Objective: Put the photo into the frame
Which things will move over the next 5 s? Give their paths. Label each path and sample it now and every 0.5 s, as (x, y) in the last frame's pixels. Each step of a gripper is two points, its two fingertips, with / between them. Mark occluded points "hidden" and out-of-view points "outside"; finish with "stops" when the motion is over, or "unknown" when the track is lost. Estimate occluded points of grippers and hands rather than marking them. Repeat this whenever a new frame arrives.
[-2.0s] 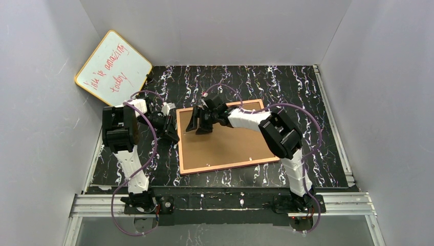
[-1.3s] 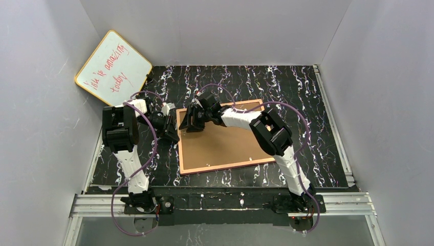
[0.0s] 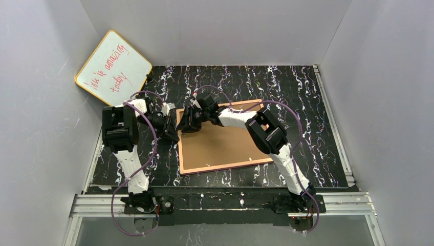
robot's left gripper: (178, 140)/(179, 140) (178, 141)/(179, 140) (173, 140)/(175, 140) (178, 152)/(180, 153) (179, 153)/(181, 155) (196, 171)/(199, 177) (189, 131)/(194, 140) (164, 135)/(168, 136) (170, 145)/(173, 145) (175, 154)/(177, 154) (176, 153)/(178, 153)
robot's right gripper: (176, 130)/(182, 132) (176, 130)/(181, 132) (187, 110)/(198, 114) (262, 95)/(275, 105) (254, 108)/(267, 117) (230, 85)/(241, 92) (230, 85)/(243, 92) (208, 112)/(221, 119) (184, 136)/(195, 141) stops

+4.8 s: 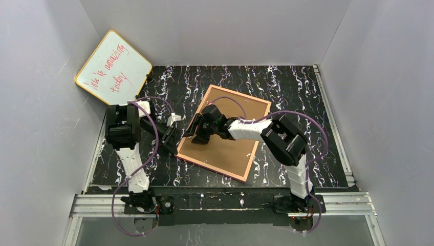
robot's left gripper: (176, 153)/(178, 153) (176, 153)/(178, 153) (176, 153)/(178, 153) (176, 153)/(178, 153) (176, 153)/(178, 153) (174, 136)/(176, 137) (180, 147)/(182, 148) (190, 162)/(192, 164) (181, 135)/(184, 138) (176, 116)/(179, 115) (179, 115)/(180, 114)
robot's right gripper: (184, 136)/(192, 141) (185, 135)/(192, 140) (184, 133)/(191, 137) (185, 133)/(190, 136) (184, 131)/(190, 134) (212, 96)/(224, 105) (261, 114)/(273, 126) (241, 101)/(252, 111) (240, 98)/(252, 106) (203, 101)/(214, 104) (190, 110)/(198, 111)

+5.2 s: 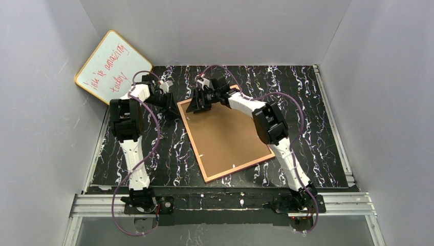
pink picture frame: (224, 131) (224, 131) (224, 131) (225, 131) (227, 133) (228, 136) stops
robot's right gripper: (186, 112)/(193, 112) (181, 115)/(188, 115) (181, 115)/(187, 116) (181, 116)/(187, 116) (181, 117)/(187, 117) (182, 120)/(189, 121) (191, 105)/(199, 107) (185, 117)/(193, 119) (185, 120)/(192, 121) (184, 122)/(190, 123) (183, 126)/(190, 127)

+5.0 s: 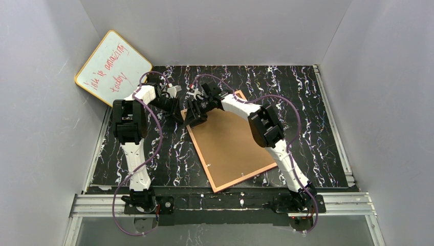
robot's left gripper: (182, 121)/(184, 121) (176, 108)/(179, 108) (177, 109)/(182, 109) (180, 112)/(184, 112) (181, 110)/(186, 110) (182, 112)/(185, 112) (182, 112)/(185, 112) (182, 112)/(185, 112) (183, 112)/(185, 112) (176, 111)/(181, 112) (155, 113)/(164, 113)
robot's right gripper: (183, 126)/(190, 127) (201, 101)/(209, 105) (211, 94)/(219, 98) (213, 101)/(221, 104) (216, 101)/(224, 105) (217, 101)/(223, 105) (216, 100)/(222, 104) (215, 99)/(220, 103) (215, 98)/(221, 100) (199, 103)/(212, 103) (189, 151)/(203, 143)

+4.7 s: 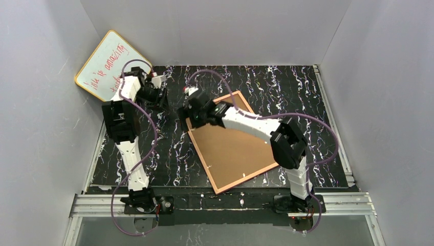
pink picture frame: (230, 139) (230, 139) (230, 139) (230, 139) (218, 136) (201, 127) (191, 117) (174, 116) (186, 115) (201, 119) (210, 136)
robot's left gripper: (163, 111)/(170, 111) (154, 114)/(163, 115) (151, 119)/(160, 120) (150, 120)/(159, 120) (151, 123)/(159, 124) (145, 123)/(154, 122) (143, 98)/(153, 95) (154, 84)/(164, 83) (168, 83)/(179, 84) (167, 97)/(178, 100) (159, 126)/(168, 131)
robot's right gripper: (183, 128)/(199, 122) (189, 155)/(201, 148) (192, 155)/(200, 149) (196, 155)/(202, 150) (195, 151)/(195, 151) (174, 124)/(175, 124) (171, 99)/(171, 99) (164, 92)/(168, 96) (177, 94)/(189, 95) (219, 109)/(227, 109) (236, 132)/(241, 134)

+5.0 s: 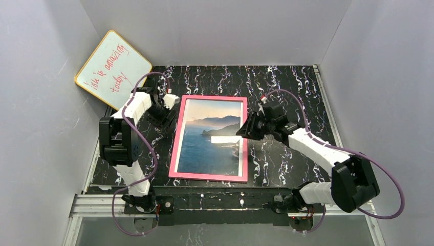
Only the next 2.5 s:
robot's left gripper: (158, 127)/(167, 132) (156, 126)/(171, 133) (158, 123)/(175, 128) stops
robot's right gripper: (237, 134)/(242, 136) (247, 129)/(262, 135) (279, 123)/(297, 128) (297, 122)/(314, 130) (286, 119)/(303, 123) (286, 119)/(303, 123)

